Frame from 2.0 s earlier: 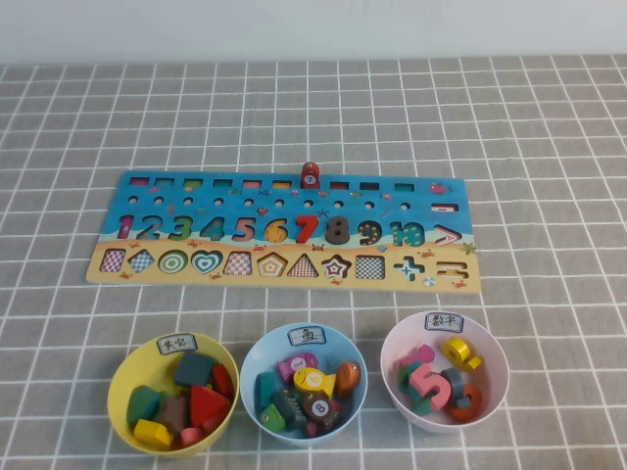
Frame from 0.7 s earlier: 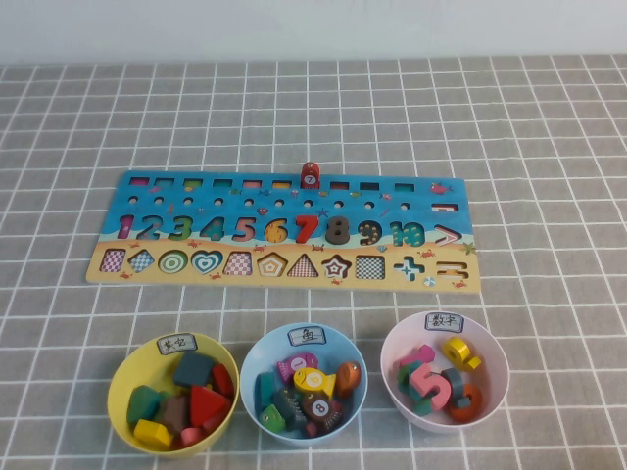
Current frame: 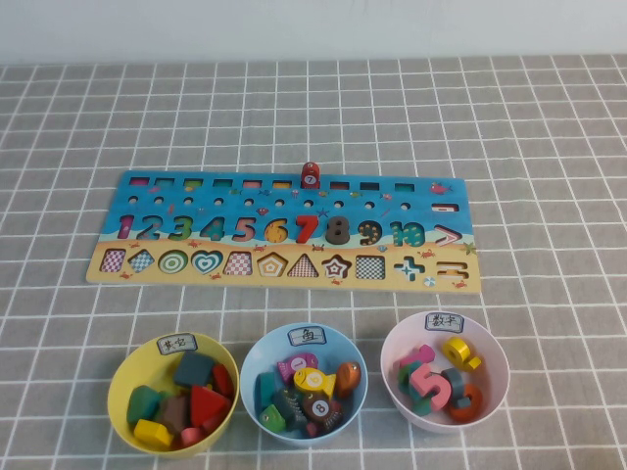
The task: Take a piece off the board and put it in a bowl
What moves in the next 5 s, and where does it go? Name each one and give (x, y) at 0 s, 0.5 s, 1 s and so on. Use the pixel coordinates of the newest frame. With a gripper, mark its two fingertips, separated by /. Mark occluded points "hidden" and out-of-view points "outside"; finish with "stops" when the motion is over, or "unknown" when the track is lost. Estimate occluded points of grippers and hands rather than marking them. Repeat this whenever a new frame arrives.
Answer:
robot's left gripper: outside outside (47, 201)/(47, 201) (239, 139)/(239, 139) (300, 142)/(300, 142) (319, 139)/(324, 141) (309, 149)/(333, 155) (303, 153)/(326, 160) (303, 169)/(326, 175) stops

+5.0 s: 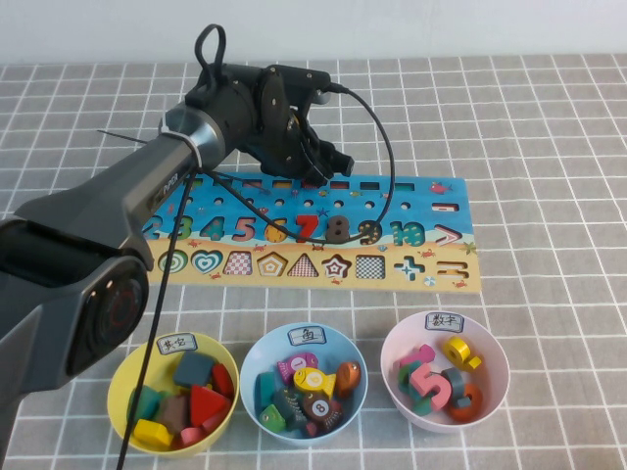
red fish piece with number 7: (311, 175) (311, 175) (311, 171) (305, 154) (283, 116) (229, 190) (252, 294) (270, 376) (271, 373) (283, 368) (286, 365)
robot's left gripper: (304, 173)/(326, 178) (307, 174)/(323, 178) (308, 167)/(323, 170) (300, 150)/(315, 154) (276, 107)/(293, 113) (221, 181)/(240, 190) (248, 351)/(268, 364) (263, 366)/(281, 377) (268, 359)/(285, 370) (265, 358)/(299, 382) (276, 323)/(280, 326)

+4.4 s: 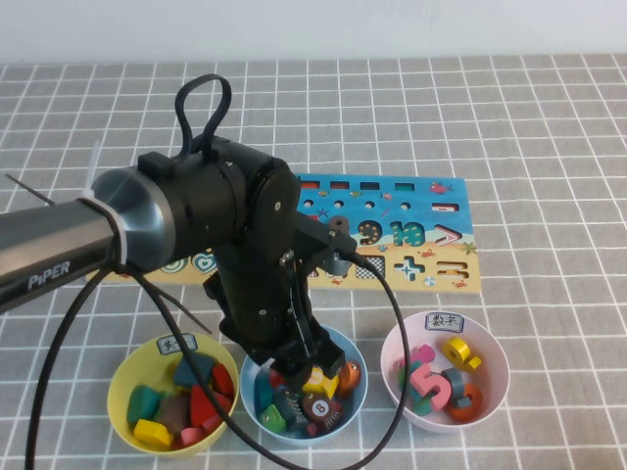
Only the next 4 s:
robot's left gripper: (268, 360)/(296, 379) (277, 332)/(288, 340) (228, 291)/(228, 292) (85, 381)/(86, 381) (65, 411)/(65, 412) (80, 397)/(81, 397) outside outside outside

